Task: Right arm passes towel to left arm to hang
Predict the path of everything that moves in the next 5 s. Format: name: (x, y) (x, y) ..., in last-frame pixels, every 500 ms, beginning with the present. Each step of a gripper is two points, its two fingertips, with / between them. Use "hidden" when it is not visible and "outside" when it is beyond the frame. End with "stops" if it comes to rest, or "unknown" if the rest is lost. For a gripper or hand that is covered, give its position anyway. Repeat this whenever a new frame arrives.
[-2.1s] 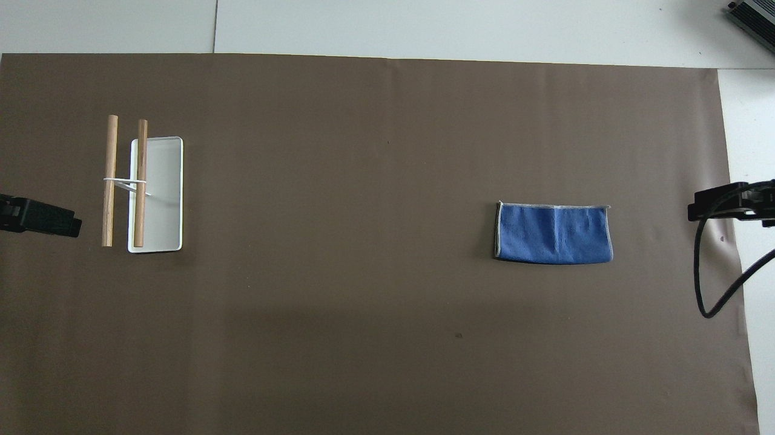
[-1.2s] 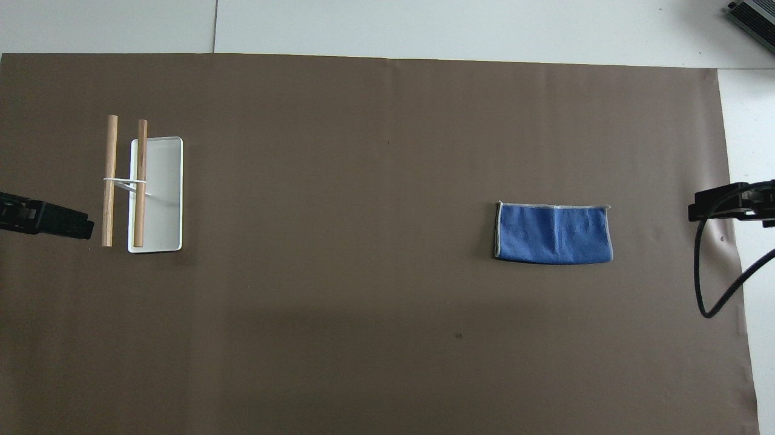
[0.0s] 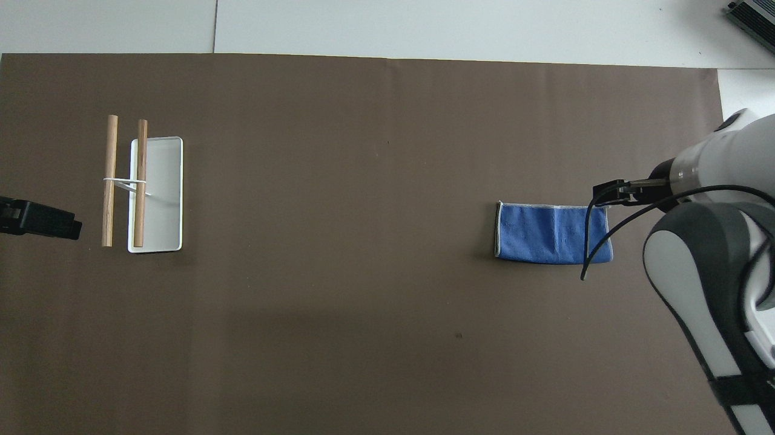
blue towel: (553, 233) (553, 233) (553, 233) (553, 233) (548, 230) (538, 222) (508, 202) (443, 178) (372, 166) (335, 171) (327, 177)
robot's left gripper: (75, 230)/(3, 221) (75, 230)/(3, 222) (75, 230)/(3, 222) (75, 231)/(3, 222) (75, 231)/(3, 222) (75, 231)/(3, 222) (75, 231)/(3, 222) (83, 223)/(11, 214) (182, 180)/(123, 197) (248, 158)/(219, 207) (297, 159)/(294, 218)
robot's right gripper: (634, 199)/(583, 200) (592, 208)/(548, 210) (571, 212)/(530, 213) (568, 215)/(529, 216) (552, 214)/(542, 214) (537, 208)/(532, 207) (511, 177)/(506, 176) (440, 156)/(436, 153) (379, 150)/(376, 146) (350, 154)/(349, 148) (345, 161)/(344, 155)

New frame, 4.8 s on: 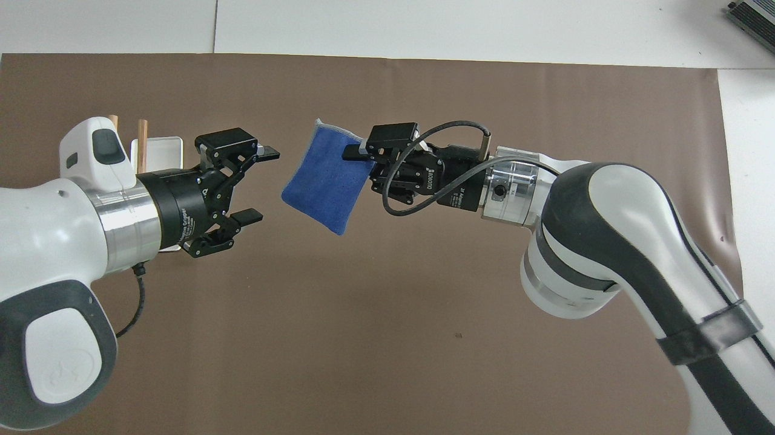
blue towel: (327, 176) (328, 177) (329, 176) (331, 174) (324, 174) (260, 164) (200, 157) (149, 156) (128, 161) (117, 166) (113, 167)
robot's left gripper: (273, 152)/(258, 209) (299, 153)/(306, 213) (302, 148)/(315, 195) (306, 166)/(306, 168) (297, 162)/(297, 163) (232, 137)/(233, 138) (165, 126)/(166, 127) (108, 127)/(109, 128) (73, 139)/(74, 140) (44, 152)/(45, 153) (30, 157)/(48, 169)
robot's right gripper: (344, 159)/(343, 153) (345, 161)/(344, 155) (346, 159)/(345, 154) (347, 159)/(346, 154) (369, 166)/(359, 148) (451, 159)/(413, 148) (539, 156)/(491, 159) (615, 174)/(557, 177) (714, 197)/(649, 192) (767, 217)/(698, 207) (764, 220)/(695, 210)

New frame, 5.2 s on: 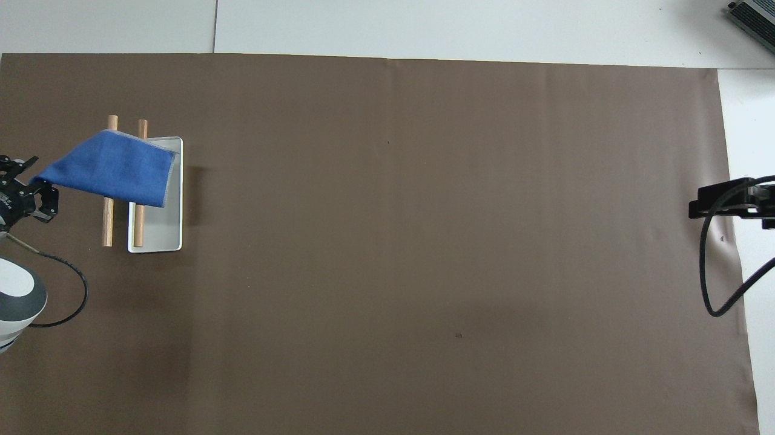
blue towel: (114, 167) (122, 166) (118, 165) (134, 164) stops
robot's left gripper: (21, 153)/(55, 175) (7, 146)/(57, 181) outside/(38, 174) outside/(32, 188) (95, 126)/(97, 180) (181, 132)/(141, 161) (161, 150)/(105, 155) (93, 162)/(21, 152) (82, 212)/(9, 200) (82, 214)/(9, 202) (89, 203)/(17, 191)

